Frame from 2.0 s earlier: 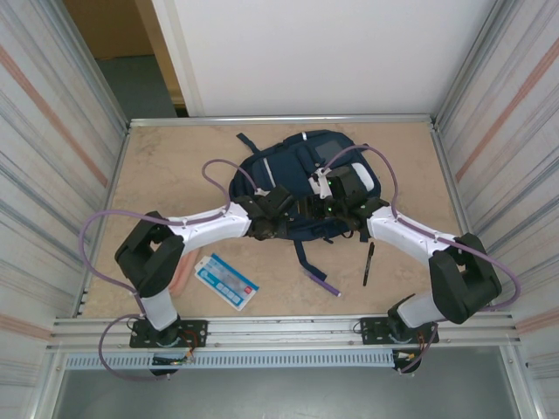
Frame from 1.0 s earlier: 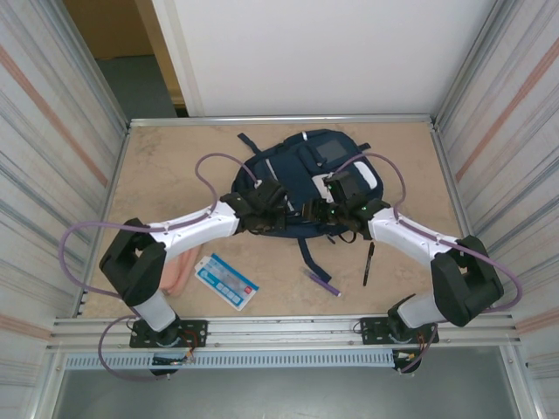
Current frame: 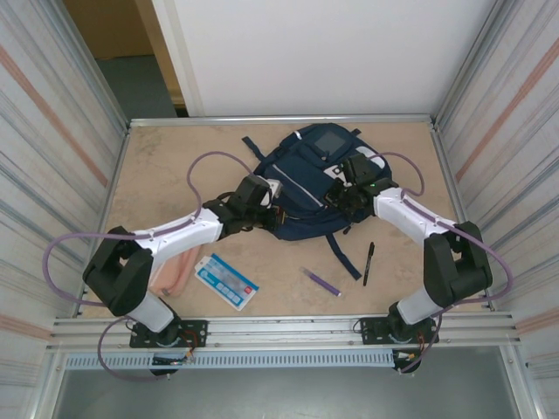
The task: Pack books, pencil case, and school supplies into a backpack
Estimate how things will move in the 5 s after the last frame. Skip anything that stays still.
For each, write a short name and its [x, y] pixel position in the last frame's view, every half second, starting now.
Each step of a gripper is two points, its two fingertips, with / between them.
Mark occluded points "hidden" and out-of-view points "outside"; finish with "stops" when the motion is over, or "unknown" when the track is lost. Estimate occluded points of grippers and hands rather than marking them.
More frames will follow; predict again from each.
navy blue backpack: [319, 182] [315, 182] [309, 180] [308, 180] [309, 180] [310, 178] [313, 177] [317, 180] [316, 182] [311, 182] [306, 182]
robot's left gripper: [283, 216]/[284, 216] [282, 209]/[282, 209] [291, 212]/[291, 212] [302, 207]/[302, 207] [305, 212]/[305, 212] [267, 201]/[267, 201] [294, 208]/[294, 208] [300, 211]/[301, 211] [282, 200]/[282, 200] [259, 176]/[259, 175] [249, 174]/[255, 171]
robot's right gripper: [329, 198]/[330, 199] [335, 196]/[335, 196] [332, 177]/[338, 184] [329, 196]/[337, 209] [322, 209]/[322, 209] [336, 197]/[336, 197] [318, 193]/[328, 211] [318, 201]/[323, 212] [318, 205]/[318, 205] [306, 193]/[306, 193] [300, 164]/[300, 164]

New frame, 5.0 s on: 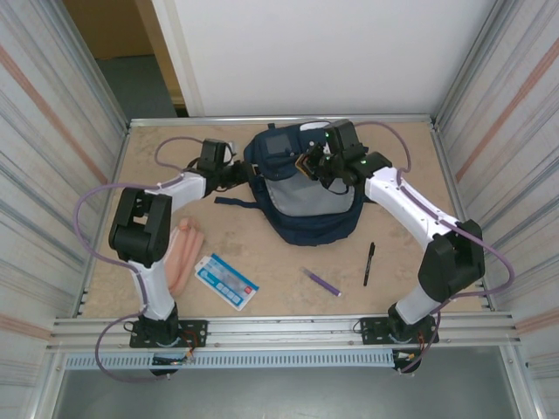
pink pencil case: [176, 258] [176, 258] [176, 258] [176, 258] [181, 255] [189, 251] [201, 242] [222, 233] [245, 223] [261, 212] [267, 206]
robot's left gripper: [249, 174]/[255, 171] [238, 197]/[252, 192] [245, 195]/[261, 194] [193, 229]/[212, 223] [196, 243]/[204, 240] [208, 228]/[208, 228] [220, 218]/[220, 218] [201, 218]/[215, 205] [231, 219]/[242, 207] [258, 208]/[261, 208] [266, 207]/[269, 207]
robot's right gripper: [300, 163]/[300, 163] [297, 163]/[297, 163] [292, 192]/[297, 195] [270, 216]/[280, 214] [263, 211]/[273, 209] [248, 218]/[258, 217] [220, 235]/[226, 235] [218, 238]/[218, 238] [253, 229]/[253, 229] [272, 215]/[272, 215] [275, 212]/[275, 212]

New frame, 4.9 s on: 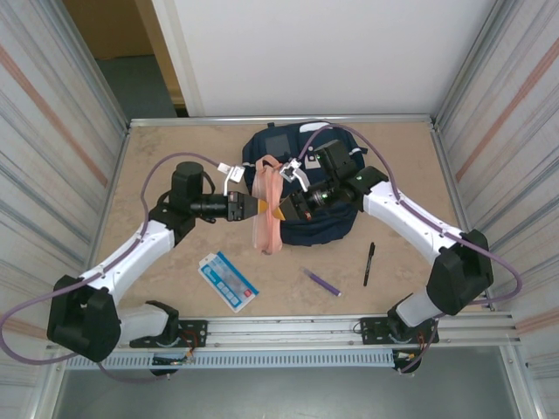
pink pencil case: [267, 206] [268, 206] [283, 207] [283, 204] [279, 201] [282, 204] [284, 207] [284, 209] [285, 212] [287, 201] [365, 185]
robot's left gripper: [266, 207]/[268, 207] [269, 205]/[269, 205] [254, 206]/[255, 206] [281, 223]/[284, 223] [288, 229]/[288, 229] [279, 228]/[279, 228] [258, 223]/[272, 226] [275, 220]/[279, 236] [281, 233]/[281, 233] [286, 222]/[286, 239] [270, 206]/[292, 211]
robot's right gripper: [274, 212]/[274, 212] [277, 210]/[277, 210] [292, 209]/[292, 209] [291, 212]/[291, 212] [287, 207]/[287, 207] [293, 211]/[293, 211] [291, 215]/[291, 215] [293, 222]/[293, 222] [291, 219]/[293, 212] [292, 195]/[292, 194] [368, 178]/[368, 178]

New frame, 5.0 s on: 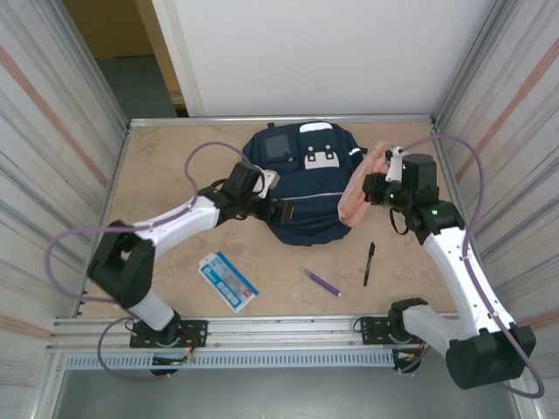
pink pencil case: [365, 185] [369, 188] [338, 204] [319, 233] [322, 225] [324, 203] [323, 200] [318, 198] [313, 195] [308, 183] [305, 173]
robot's left gripper: [270, 205]/[292, 211] [275, 203]/[295, 201] [286, 195]/[287, 195] [291, 177]/[291, 177] [289, 179]/[290, 179] [279, 172]/[300, 185] [281, 181]/[298, 205] [291, 182]/[296, 189] [294, 172]/[295, 173] stops
robot's right gripper: [367, 178]/[368, 178] [372, 182]/[372, 182] [356, 193]/[357, 193] [306, 230]/[306, 230] [333, 214]/[333, 215] [335, 180]/[335, 181] [333, 178]/[333, 179] [332, 188]/[332, 188] [329, 196]/[329, 197] [316, 166]/[316, 167] [313, 151]/[313, 152]

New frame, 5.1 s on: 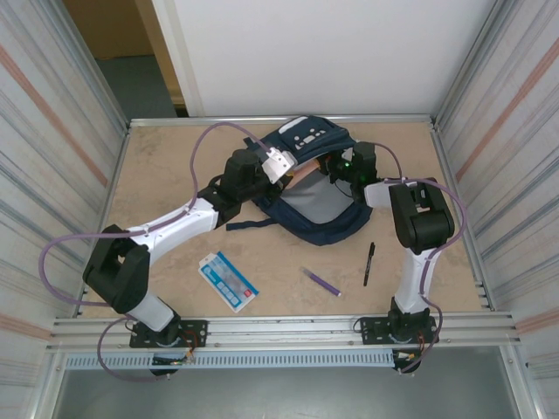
navy blue backpack: [310, 179] [308, 186] [311, 184] [312, 184] [307, 186] [300, 185] stops
pink pencil case: [305, 172] [306, 187] [306, 177] [308, 169] hidden hidden hidden hidden hidden hidden hidden
robot's left gripper: [294, 169]/[295, 171] [293, 172]/[295, 174] [295, 173]/[297, 175] [295, 172]/[296, 173] [284, 167]/[294, 176] [252, 196]/[270, 206] [213, 244]/[234, 239] [218, 272]/[227, 267] [222, 271]/[228, 266] [225, 270]/[229, 265] [219, 277]/[232, 262]
robot's right gripper: [313, 152]/[313, 153] [314, 180]/[316, 186] [311, 173]/[311, 173] [310, 165]/[314, 173] [327, 192]/[333, 198] [340, 195]/[353, 196] [281, 205]/[298, 199] [246, 267]/[257, 263] [239, 281]/[246, 280] [236, 281]/[239, 281] [243, 275]/[243, 275]

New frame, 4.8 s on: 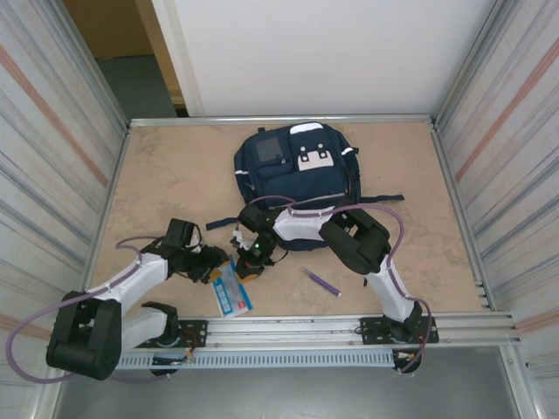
blue and white stationery packet: [229, 286] [234, 276] [239, 266] [244, 258] [245, 255] [292, 204] [355, 180] [355, 191] [340, 228] [339, 218] [339, 209]
robot's left gripper: [223, 272]/[231, 263] [223, 282]/[231, 272] [239, 277]/[241, 274] [241, 277]/[242, 275] [240, 275]/[241, 274] [233, 229]/[243, 221] [265, 207]/[278, 199] [280, 198]/[281, 198] [288, 172]/[288, 171] [284, 182]/[285, 181] [286, 181]/[287, 181]
robot's right gripper: [240, 280]/[240, 280] [248, 255]/[248, 255] [247, 250]/[251, 250] [248, 252]/[254, 251] [249, 254]/[249, 254] [289, 193]/[289, 193] [359, 184]/[359, 184] [358, 195]/[358, 195] [341, 230]/[341, 230] [356, 215]/[356, 215] [342, 215]/[342, 215]

